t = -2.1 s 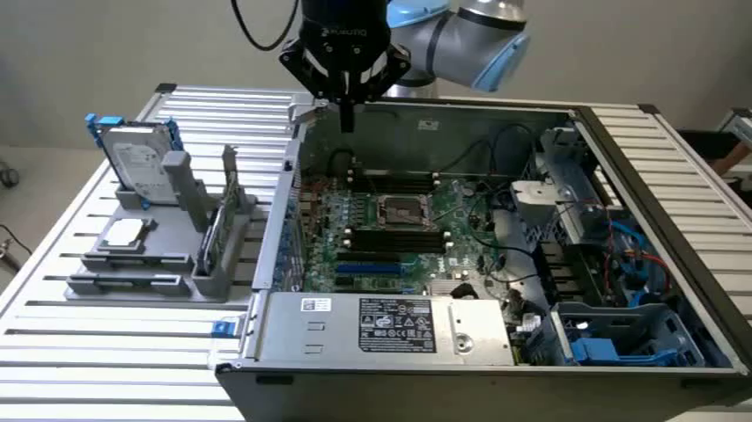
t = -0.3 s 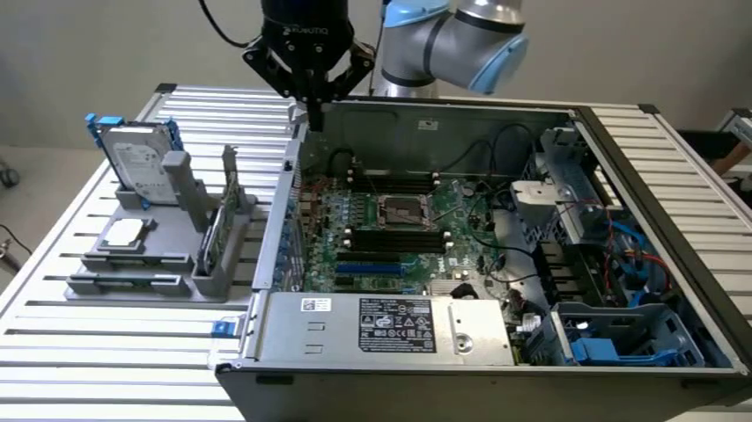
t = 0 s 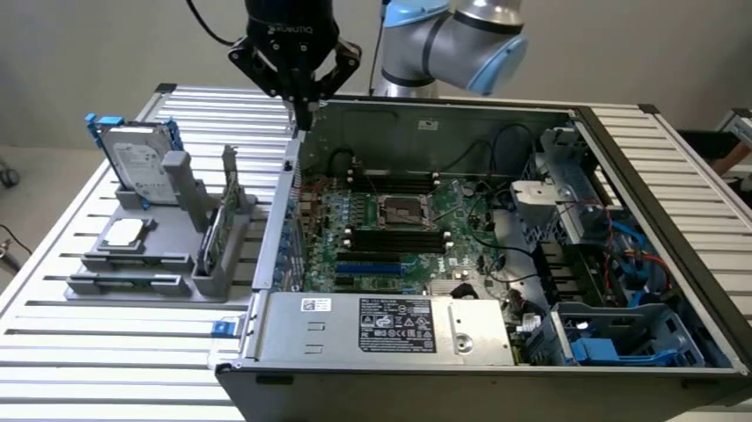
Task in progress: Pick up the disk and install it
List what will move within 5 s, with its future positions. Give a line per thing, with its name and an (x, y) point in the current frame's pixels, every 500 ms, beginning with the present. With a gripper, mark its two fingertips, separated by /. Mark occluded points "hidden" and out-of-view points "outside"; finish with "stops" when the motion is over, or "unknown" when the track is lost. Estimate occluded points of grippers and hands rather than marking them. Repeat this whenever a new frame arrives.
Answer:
gripper: (307, 131)/(306, 131) (287, 128)/(287, 128) (270, 122)/(270, 122) (255, 116)/(255, 116) (239, 110)/(238, 110) (222, 105)/(221, 105) (204, 101)/(204, 101) (187, 99)/(186, 99) (169, 98)/(168, 98) (150, 98)/(149, 98) (132, 99)/(131, 99)

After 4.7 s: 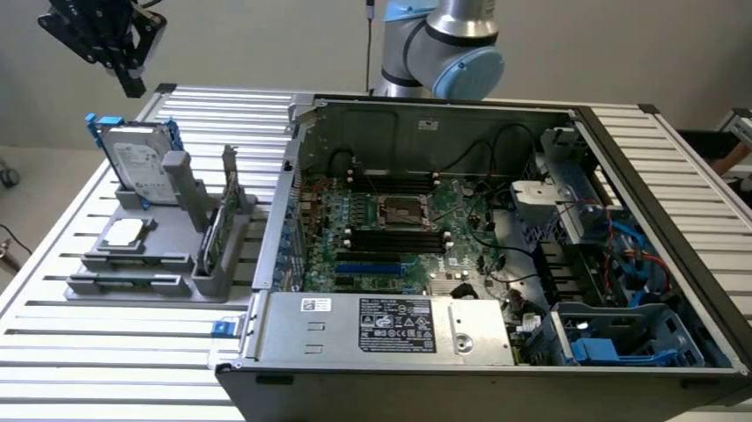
gripper: (142, 99)/(142, 99) (125, 98)/(124, 98) (111, 95)/(111, 95) (107, 93)/(107, 93) stops

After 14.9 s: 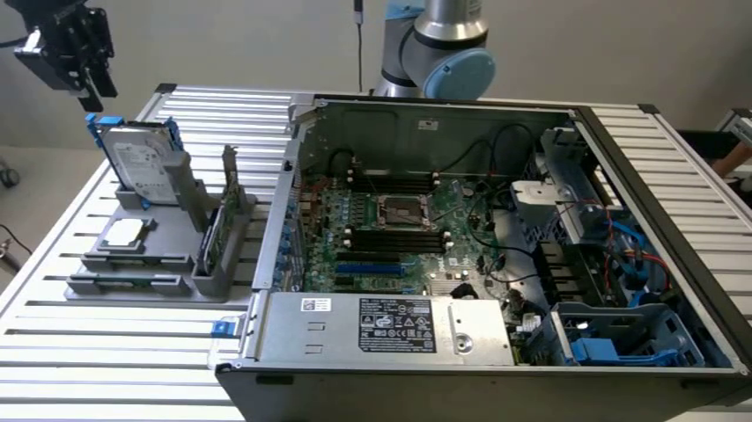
gripper: (109, 101)/(100, 113) (114, 101)/(99, 120) (116, 107)/(102, 126) (119, 113)/(105, 131) (121, 118)/(107, 137) (122, 123)/(109, 142) (124, 128)/(112, 147) (127, 132)/(115, 150) stops

